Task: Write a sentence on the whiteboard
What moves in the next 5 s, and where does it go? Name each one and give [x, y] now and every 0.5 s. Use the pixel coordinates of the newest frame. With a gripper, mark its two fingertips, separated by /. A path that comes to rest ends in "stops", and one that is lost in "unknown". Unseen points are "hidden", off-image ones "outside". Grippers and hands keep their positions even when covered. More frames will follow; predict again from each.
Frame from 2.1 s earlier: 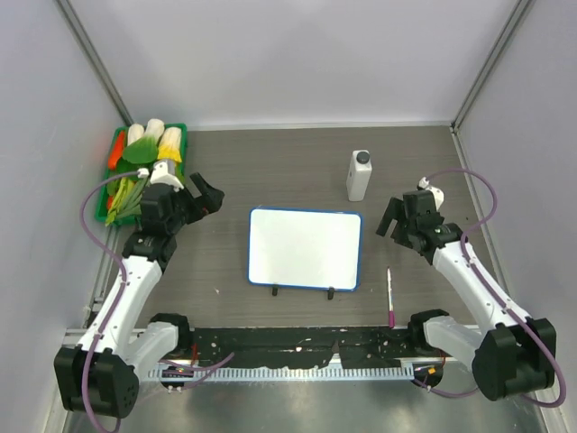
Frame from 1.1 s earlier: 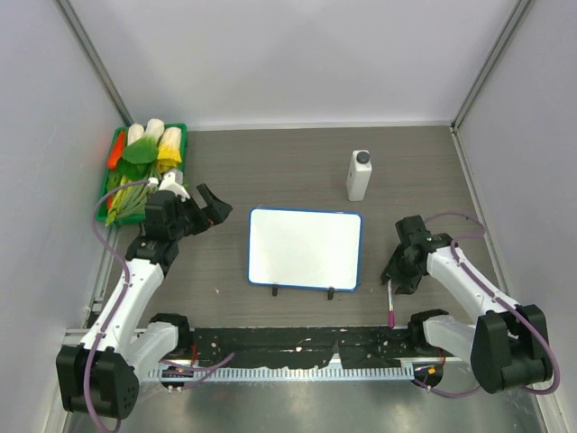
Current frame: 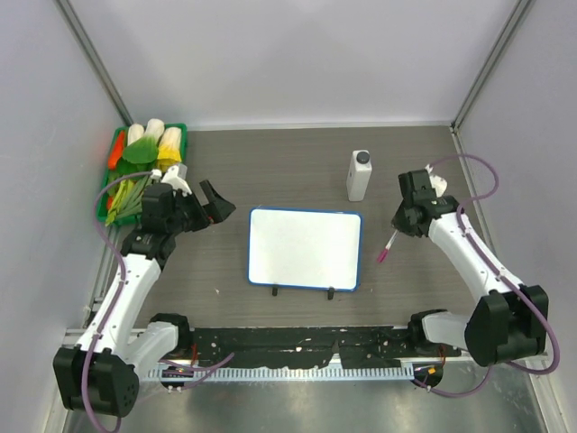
white marker with magenta cap: [394, 235] [377, 197] [320, 199] [313, 191] [309, 194] [284, 204] [282, 217] [281, 230] [283, 228] [292, 207] [337, 177]
robot's left gripper: [209, 214]/[233, 206] [241, 201]/[264, 201] [296, 203]/[313, 210] [311, 209]/[317, 211] [309, 208]/[311, 209] [280, 217]/[281, 219] [274, 241]/[275, 244] [273, 244]/[274, 246] [269, 236]/[276, 251] [228, 183]/[261, 197] [291, 174]/[312, 176]
robot's right gripper: [399, 229]/[402, 230] [383, 183]/[385, 183] [322, 185]/[324, 185] [316, 182]/[318, 182] [314, 185]/[323, 187] [319, 186]/[341, 173] [301, 207]/[306, 194] [292, 229]/[292, 227] [291, 228]/[291, 227] [298, 209]/[300, 208] [345, 187]/[346, 188]

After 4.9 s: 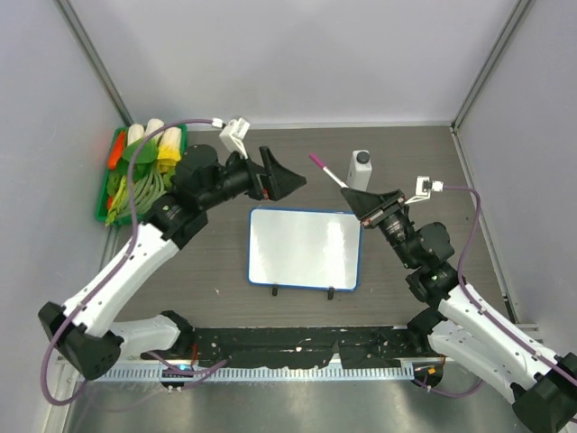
white marker with magenta cap: [336, 179] [343, 163] [342, 161] [327, 162] [296, 179] [291, 211] [298, 217] [301, 210] [325, 188] [330, 179] [331, 179]
robot's left gripper: [282, 176]/[305, 178] [332, 162]/[342, 161] [346, 160]/[347, 160] [333, 156]/[334, 156] [294, 179]/[295, 179] [297, 212]/[297, 212] [304, 214]/[304, 214] [297, 212]/[304, 221] [291, 204]/[303, 214] [311, 206]/[313, 208] [309, 211]/[310, 212]
robot's right gripper: [343, 189]/[344, 190] [353, 178]/[352, 178] [350, 178]/[349, 179] [335, 191]/[341, 196] [323, 205]/[341, 198] [302, 235]/[307, 221] [292, 246]/[291, 239] [288, 232]/[289, 231] [308, 200]/[308, 200] [309, 193]/[310, 194] [311, 191]/[320, 194]

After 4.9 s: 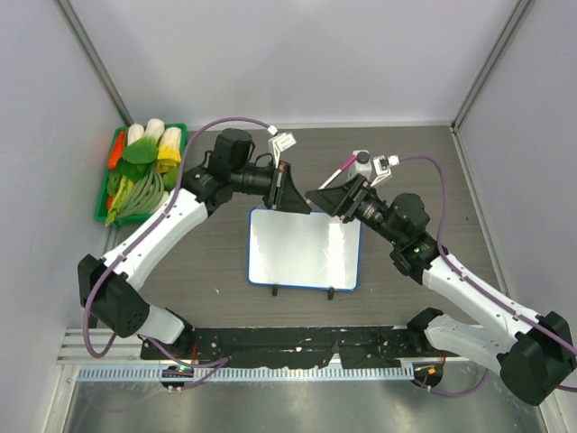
white marker with magenta cap: [331, 179] [328, 186] [325, 193] [324, 199] [329, 201] [336, 205] [347, 218] stops
robot's left gripper: [310, 210]/[311, 210] [302, 222]/[302, 223] [300, 227]/[300, 228] [300, 230]/[300, 230] [295, 226]/[300, 242] [265, 214]/[283, 224] [230, 230]/[255, 232] [240, 239]/[266, 237] [246, 243]/[271, 242] [243, 239]/[268, 239] [233, 243]/[261, 242]
robot's right gripper: [308, 192]/[317, 195] [315, 198]/[317, 194] [305, 212]/[305, 210] [302, 212]/[302, 210] [301, 209]/[301, 208] [318, 213]/[319, 211] [328, 225]/[330, 224] stops

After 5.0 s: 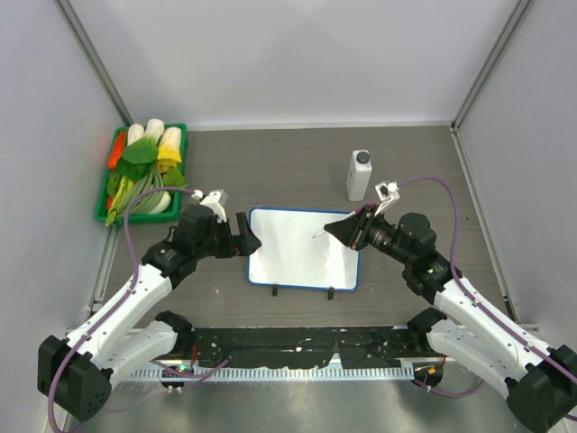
robot's left gripper: [232, 244]/[260, 242] [220, 244]/[250, 241] [226, 247]/[253, 242] [226, 251]/[245, 238] [231, 244]/[245, 231] [241, 237]/[250, 231] [255, 236]/[260, 235] [262, 243]/[262, 243] [266, 248]/[266, 248] [265, 254]/[266, 254] [254, 256]/[266, 259]

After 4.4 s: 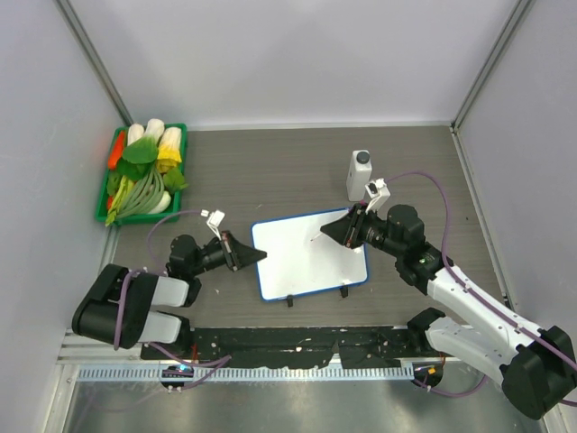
white marker with magenta cap: [339, 220] [340, 220] [340, 220] [340, 220] [340, 220] [341, 220] [339, 219] [329, 222] [325, 216] [317, 216] [309, 219]
robot's left gripper: [265, 254]/[266, 254] [256, 257]/[266, 259] [245, 248]/[261, 251] [243, 247]/[259, 247] [244, 250]/[260, 248] [243, 249]/[258, 244] [247, 245]/[259, 239] [252, 244]/[262, 238] [254, 240]/[262, 236] [256, 245]/[263, 243] [258, 250]/[260, 250]
robot's right gripper: [322, 228]/[325, 228] [323, 228]/[325, 228] [324, 227]/[326, 227] [323, 228]/[325, 227] [323, 228]/[325, 227] [325, 228]/[327, 228] [324, 227]/[326, 227] [314, 230]/[316, 229] [310, 223]/[313, 222] [300, 226]/[303, 225] [295, 228]/[297, 226]

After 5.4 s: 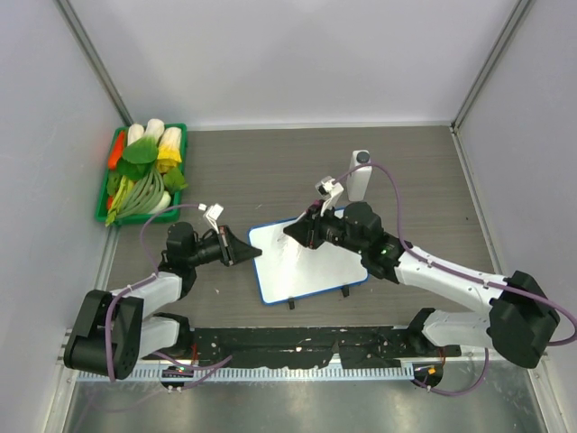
white marker with magenta cap: [300, 220] [297, 221] [288, 219] [283, 218] [282, 222] [279, 229] [278, 222] [278, 216] [281, 219] [282, 221] [287, 223]
robot's right gripper: [286, 229]/[288, 227] [282, 228]/[285, 226] [274, 224]/[277, 223] [271, 226]/[274, 224] [270, 229]/[273, 227] [269, 239]/[272, 237] [269, 233]/[272, 231] [266, 222]/[270, 221] [270, 226]/[273, 224] [272, 226]/[275, 224] [276, 227]/[280, 226]

